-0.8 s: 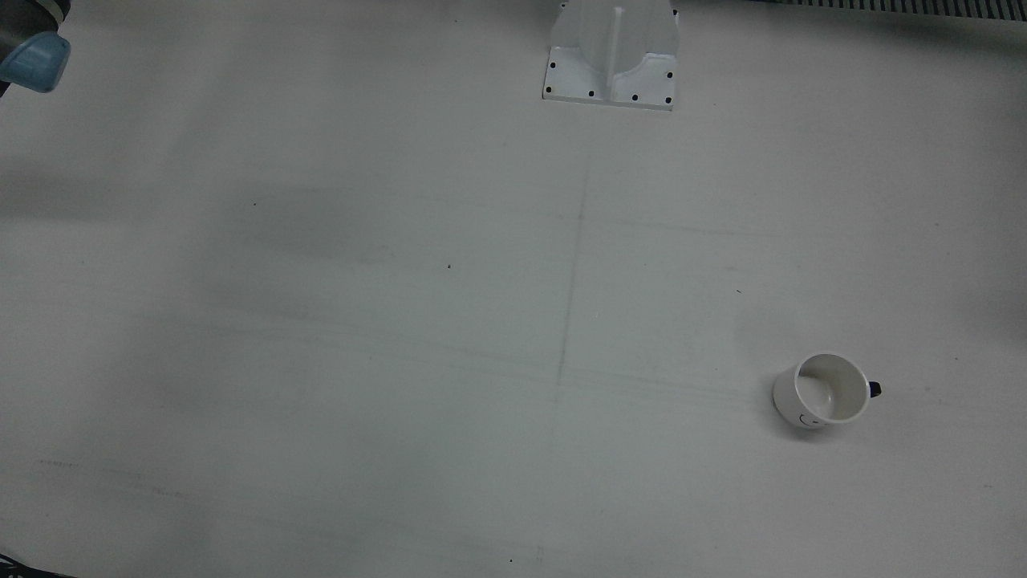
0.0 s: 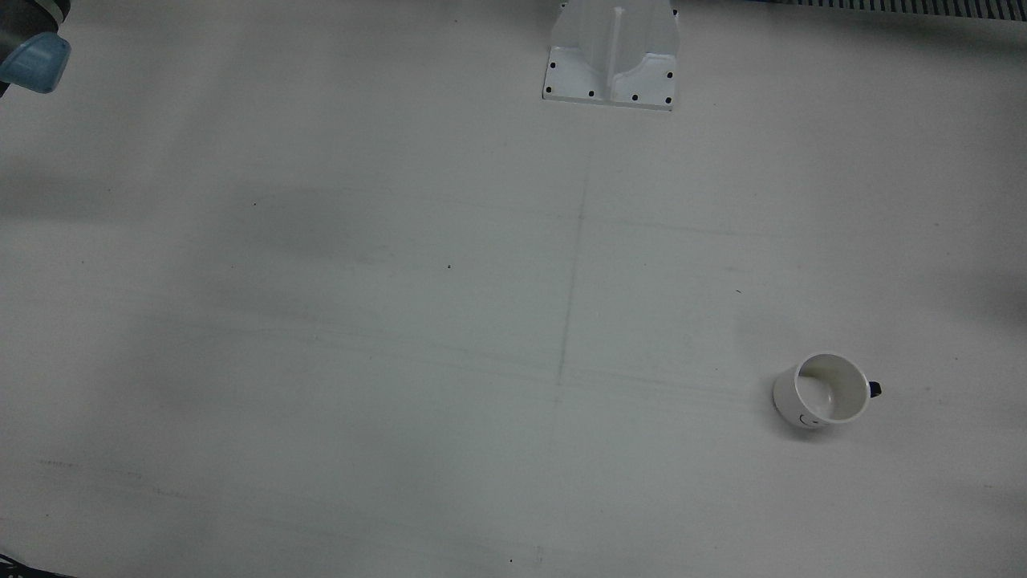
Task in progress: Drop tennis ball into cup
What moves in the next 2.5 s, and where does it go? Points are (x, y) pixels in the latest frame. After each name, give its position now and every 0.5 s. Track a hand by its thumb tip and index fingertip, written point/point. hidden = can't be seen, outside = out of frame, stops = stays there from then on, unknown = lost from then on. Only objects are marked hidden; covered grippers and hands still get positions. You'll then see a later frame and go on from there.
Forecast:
yellow tennis ball: hidden (961, 368) (933, 364) (888, 359) (846, 378) (820, 393)
robot hand: outside (937, 334)/(908, 356) (908, 332)/(883, 354) (861, 330)/(841, 349) (884, 336)/(855, 398) (911, 342)/(875, 438)

